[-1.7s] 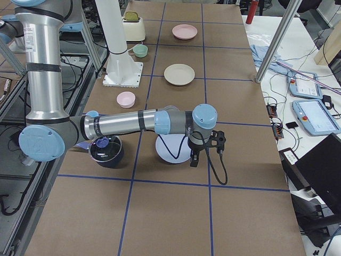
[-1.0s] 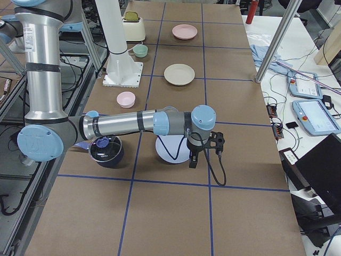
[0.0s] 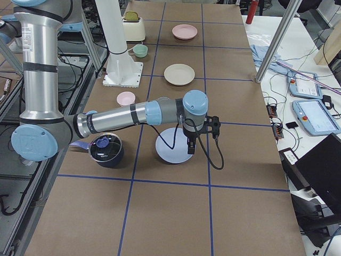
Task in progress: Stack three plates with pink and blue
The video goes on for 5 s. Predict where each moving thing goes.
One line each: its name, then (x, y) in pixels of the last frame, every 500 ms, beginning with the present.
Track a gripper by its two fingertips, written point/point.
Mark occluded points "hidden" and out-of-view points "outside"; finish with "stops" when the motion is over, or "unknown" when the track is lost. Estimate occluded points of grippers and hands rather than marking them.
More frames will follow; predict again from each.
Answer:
pink plate: (184, 31) (184, 31) (184, 31) (184, 31) (184, 31) (184, 31) (184, 31) (184, 31) (186, 33) (192, 35) (197, 38)
robot's left gripper: outside outside outside/(193, 1) (195, 9)/(192, 13) (190, 19)/(187, 23) (188, 24)/(185, 27) (188, 25)/(186, 28) (187, 27)/(186, 29) (187, 28)/(186, 28) (193, 28)/(193, 28) (199, 31)/(199, 31)
robot's right gripper: (191, 133)/(191, 151) (192, 126)/(191, 143) (193, 129)/(192, 146) (191, 127)/(192, 143) (191, 129)/(191, 144) (191, 130)/(190, 146) (190, 130)/(190, 145) (191, 129)/(190, 145) (191, 129)/(190, 145) (189, 132)/(189, 147) (190, 142)/(190, 158)

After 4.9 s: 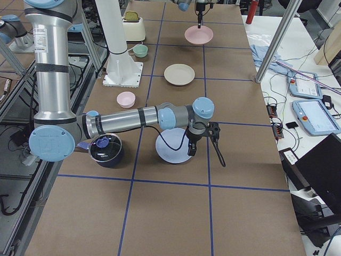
pink plate: (199, 35) (194, 46) (189, 57) (185, 61) (181, 65) (179, 68) (180, 70) (179, 73) stops
robot's left gripper: (199, 29)/(199, 29) (196, 39)/(196, 40) (188, 50)/(188, 51) (182, 56)/(182, 57) (179, 59)/(179, 59) (179, 61)/(179, 61) (180, 62)/(180, 62) (180, 61)/(180, 62) (181, 58)/(181, 59) (182, 56)/(182, 58) (183, 56)/(183, 57)
robot's right gripper: (190, 138)/(190, 154) (187, 146)/(187, 163) (184, 146)/(185, 162) (183, 146)/(183, 161) (182, 145)/(183, 161) (181, 145)/(182, 160) (181, 145)/(182, 161) (179, 145)/(180, 160) (177, 147)/(178, 162) (178, 152)/(179, 167) (179, 156)/(180, 166)

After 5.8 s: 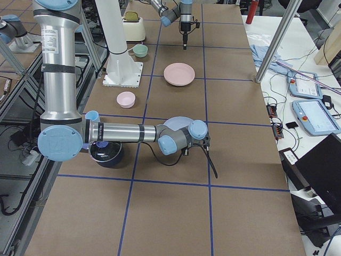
light blue plate: (180, 133) (187, 103) (188, 86) (184, 77) (181, 70) (180, 70) (180, 69) (180, 69) (180, 72) stops
robot's left gripper: (185, 49)/(185, 50) (190, 41)/(189, 42) (193, 34)/(191, 36) (193, 33)/(191, 35) (193, 33)/(191, 35) (193, 33)/(191, 35) (193, 33)/(191, 35) (193, 33)/(191, 35) (193, 33)/(191, 35) (195, 28)/(192, 31) (200, 15)/(197, 18)
robot's right gripper: (182, 146)/(182, 147) (188, 114)/(188, 115) (185, 88)/(185, 89) (178, 81)/(178, 82) (175, 81)/(175, 81) (175, 80)/(175, 81) (175, 79)/(175, 80) (175, 80)/(174, 80) (178, 77)/(175, 85) (188, 88)/(184, 100) (191, 116)/(190, 130)

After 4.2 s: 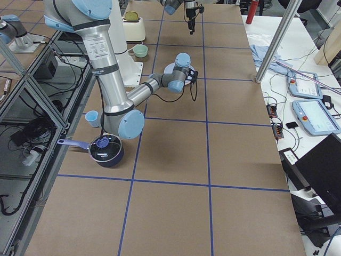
robot's left gripper: (193, 33)/(191, 35) (196, 24)/(194, 27) (201, 10)/(198, 14) (203, 1)/(199, 5) outside/(199, 3) outside/(197, 4) outside/(196, 3) outside outside outside outside
robot's right gripper: (182, 78)/(178, 88) (189, 97)/(186, 109) (193, 124)/(193, 138) (196, 139)/(198, 155) (198, 140)/(200, 157) (199, 140)/(201, 157) (197, 143)/(198, 160) (192, 145)/(192, 162) (190, 149)/(190, 166) (193, 148)/(193, 164) (194, 148)/(194, 165)

